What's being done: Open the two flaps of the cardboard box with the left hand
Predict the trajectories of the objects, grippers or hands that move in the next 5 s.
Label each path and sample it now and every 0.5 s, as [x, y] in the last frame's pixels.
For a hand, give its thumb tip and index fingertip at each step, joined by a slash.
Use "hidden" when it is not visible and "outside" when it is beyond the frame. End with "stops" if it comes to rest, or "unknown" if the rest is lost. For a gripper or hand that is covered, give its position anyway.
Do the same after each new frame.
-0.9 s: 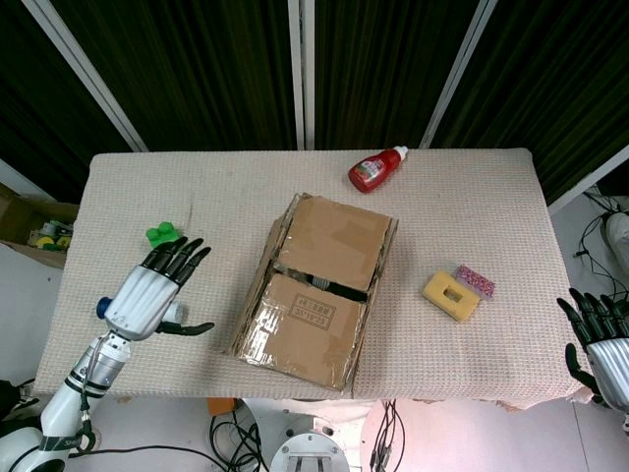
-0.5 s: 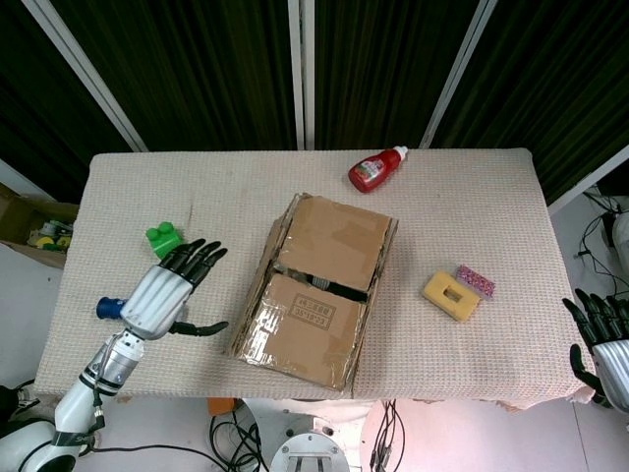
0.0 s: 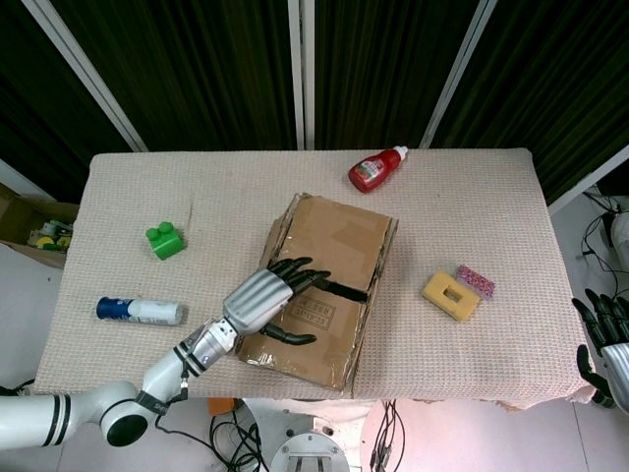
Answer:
left robot hand: [316, 338]/[329, 273] [326, 328]/[335, 267] [316, 340]/[329, 270] [295, 336]/[313, 265] [258, 357]/[288, 290] [227, 391]/[258, 320] [209, 414]/[241, 341] [231, 382]/[247, 292] [285, 311]/[311, 253] [311, 282]/[341, 234] [316, 272]/[348, 223]
right robot hand: [583, 346]/[573, 300] [594, 345]/[587, 298] [591, 343]/[585, 296] [582, 340]/[576, 293] [580, 340]/[575, 293] [575, 342]/[569, 296] [574, 347]/[567, 301] [588, 346]/[584, 299] [614, 345]/[615, 300] [626, 348]/[627, 303] outside

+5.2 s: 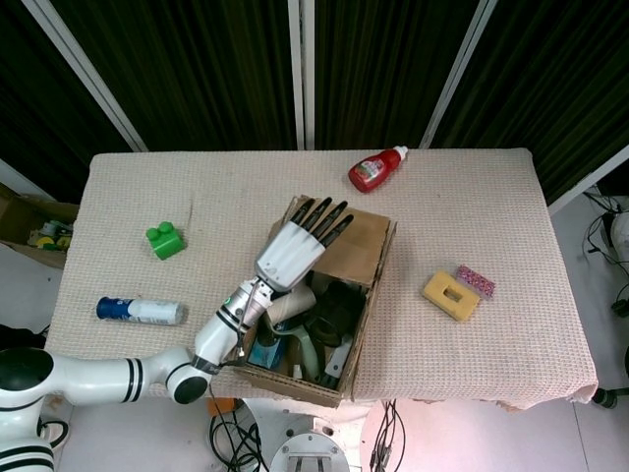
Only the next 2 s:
left robot hand: [316, 265]/[352, 217] [335, 211]/[371, 154] [344, 179]/[379, 119] [332, 190]/[355, 128] [278, 242]/[269, 166]

